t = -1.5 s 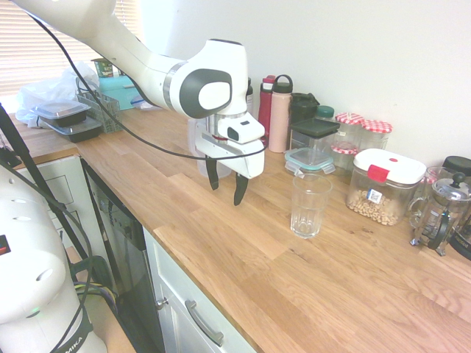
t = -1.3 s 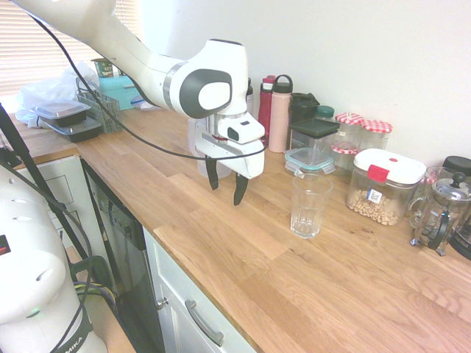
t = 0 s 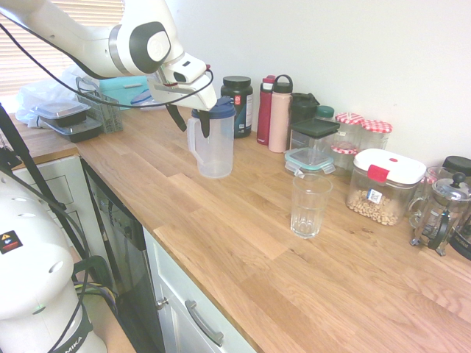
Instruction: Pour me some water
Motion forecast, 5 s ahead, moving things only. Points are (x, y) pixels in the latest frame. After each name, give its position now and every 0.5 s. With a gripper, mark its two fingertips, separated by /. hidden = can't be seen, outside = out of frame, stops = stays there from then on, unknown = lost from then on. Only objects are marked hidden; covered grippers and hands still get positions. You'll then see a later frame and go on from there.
clear plastic pitcher with blue lid: (213, 138) (213, 138) (213, 138) (212, 138) (205, 137) (191, 130) (181, 150) (225, 169) (268, 188) (307, 196) (313, 191)
gripper: (206, 131)/(184, 126) (209, 138)/(190, 132) (205, 136)/(193, 133) (200, 135)/(196, 134) (191, 132)/(189, 131) (173, 123)/(171, 123) (157, 140)/(155, 139) (179, 174)/(177, 172) (227, 205)/(222, 203) (298, 162)/(292, 162) (304, 144)/(299, 145)

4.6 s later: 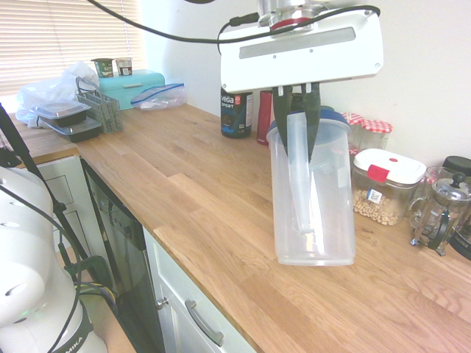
clear plastic pitcher with blue lid: (311, 188) (313, 192) (311, 203) (318, 198) (287, 187) (238, 163) (210, 134) (213, 128) (209, 133) (210, 137) (210, 137)
gripper: (302, 154)/(297, 154) (304, 147)/(299, 148) (302, 160)/(297, 161) (307, 160)/(303, 161) (281, 159)/(276, 159) (230, 146)/(225, 146) (190, 113)/(187, 112) (190, 116)/(189, 115) (194, 123)/(192, 122) (192, 129)/(191, 128) (195, 130)/(191, 127)

